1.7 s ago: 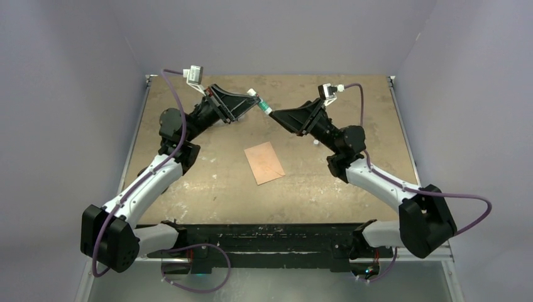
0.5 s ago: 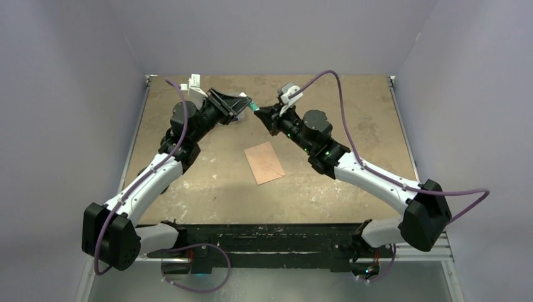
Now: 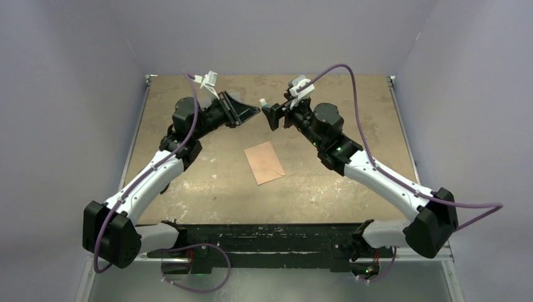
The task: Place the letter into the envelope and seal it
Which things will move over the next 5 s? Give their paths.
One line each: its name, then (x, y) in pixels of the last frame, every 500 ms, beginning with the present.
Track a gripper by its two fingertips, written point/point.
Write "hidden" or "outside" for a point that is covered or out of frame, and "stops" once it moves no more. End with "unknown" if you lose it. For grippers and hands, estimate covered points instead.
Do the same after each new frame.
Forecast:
green and white glue stick: (266, 108) (276, 123) (288, 138) (299, 152) hidden hidden hidden (298, 154) (281, 144) (269, 139) (264, 138)
robot's left gripper: (258, 109)/(259, 108) (249, 110)/(250, 110) (238, 119)/(245, 118) (239, 126)/(245, 125) (238, 129)/(244, 128) (237, 128)/(243, 127) (237, 128)/(243, 127) (242, 131)/(254, 130) (253, 124)/(263, 129) (262, 128)/(268, 130) (267, 135)/(269, 135)
robot's right gripper: (262, 108)/(282, 95) (265, 116)/(285, 110) (277, 120)/(294, 121) (289, 137)/(306, 140) (294, 169)/(314, 175) (301, 175)/(316, 182) (311, 171)/(316, 173) (298, 152)/(299, 152) (274, 135)/(276, 133) (266, 138)/(267, 136) (262, 142)/(263, 140)

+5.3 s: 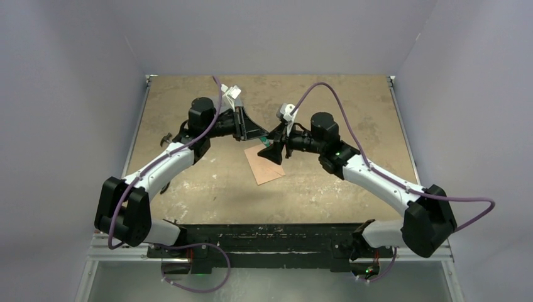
green and white glue stick: (263, 138) (264, 137) (264, 137) (266, 136) (266, 139) (261, 138) (242, 125) (242, 127) (243, 129) (246, 127) (252, 118)
robot's left gripper: (266, 132)/(268, 132) (268, 131)/(269, 131) (266, 132)/(269, 132) (264, 139)/(268, 140) (266, 139)/(269, 139) (265, 140)/(266, 140) (240, 124)/(243, 123) (240, 127)/(243, 126) (242, 128)/(245, 127) (245, 128)/(247, 127) (252, 116)/(253, 115)
robot's right gripper: (258, 151)/(265, 136) (261, 147)/(266, 137) (263, 144)/(265, 142) (263, 145)/(264, 141) (262, 147)/(263, 144) (259, 155)/(267, 139) (278, 129)/(297, 126) (305, 149)/(322, 151) (311, 142)/(320, 143) (311, 138)/(312, 138) (285, 106)/(286, 106)

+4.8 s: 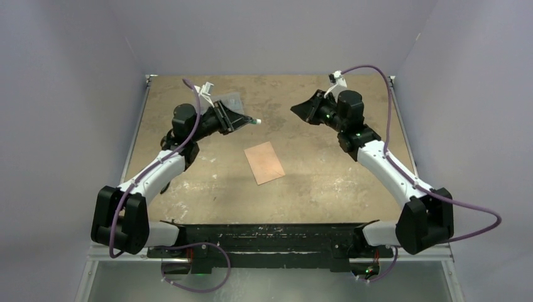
green and white glue stick: (251, 120) (256, 113) (258, 113) (259, 113) (257, 113) (256, 112) (255, 108) (256, 108) (260, 115) stops
small white glue cap: hidden (278, 114) (273, 115) (269, 115) (268, 114) (266, 113) (264, 109) (262, 105) (272, 118) (268, 120) (266, 120)
robot's left gripper: (249, 119)/(251, 118) (255, 111)/(255, 110) (257, 112)/(257, 111) (258, 112)/(257, 111) (258, 113)/(257, 112) (257, 112)/(256, 111) (256, 108)/(255, 108) (258, 103)/(258, 104) (261, 114)/(261, 114) (258, 117)/(257, 117) (258, 117)/(257, 117)
robot's right gripper: (294, 108)/(295, 109) (280, 110)/(281, 110) (273, 113)/(273, 113) (271, 113)/(271, 113) (270, 114)/(270, 114) (267, 113)/(267, 113) (264, 109)/(264, 109) (260, 103)/(261, 104) (262, 124)/(265, 127) (270, 123)/(272, 125) (268, 119)/(269, 120)

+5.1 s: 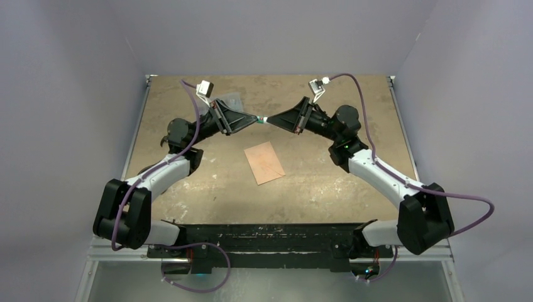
green and white glue stick: (258, 119) (257, 117) (257, 123) (258, 124) (262, 128) (261, 127) (260, 121) (258, 120) (256, 116) (254, 109) (253, 100)
small white glue cap: (266, 119) (265, 117) hidden hidden (268, 133) (269, 129) (269, 122) (266, 120) (263, 116) (262, 109) (260, 100)
robot's left gripper: (258, 117)/(257, 117) (258, 116)/(258, 116) (270, 116)/(270, 117) (266, 116)/(267, 117) (263, 122)/(265, 122) (259, 120)/(259, 118) (258, 116)/(259, 113) (259, 115)/(259, 113) (257, 113)/(257, 110) (257, 108)/(257, 106) (257, 98)/(256, 96)
robot's right gripper: (267, 119)/(268, 119) (265, 118)/(265, 118) (251, 137)/(250, 136) (258, 136)/(258, 136) (271, 132)/(272, 132) (279, 121)/(282, 123) (272, 124)/(275, 127) (267, 121)/(268, 122) (264, 116)/(264, 117) (262, 110)/(261, 111) (259, 100)/(259, 101)

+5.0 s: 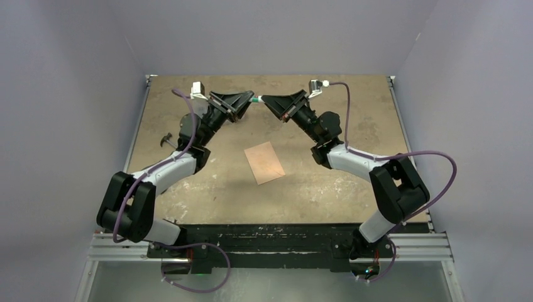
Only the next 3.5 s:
green and white glue stick: (253, 99) (253, 90) (255, 103) (246, 117) hidden (247, 138) stops
small white glue cap: (260, 99) (261, 90) (256, 95) (247, 108) hidden hidden hidden (250, 131)
robot's left gripper: (257, 98)/(256, 95) (260, 88)/(259, 86) (266, 108)/(267, 106) (250, 123)/(253, 122) (248, 140)/(252, 141) (243, 133)/(252, 137) (238, 125)/(254, 132) (190, 101)/(219, 100)
robot's right gripper: (259, 100)/(259, 101) (259, 92)/(259, 93) (254, 119)/(256, 121) (279, 120)/(290, 124) (280, 130)/(294, 134) (280, 132)/(293, 136) (281, 134)/(296, 138) (318, 109)/(343, 117)

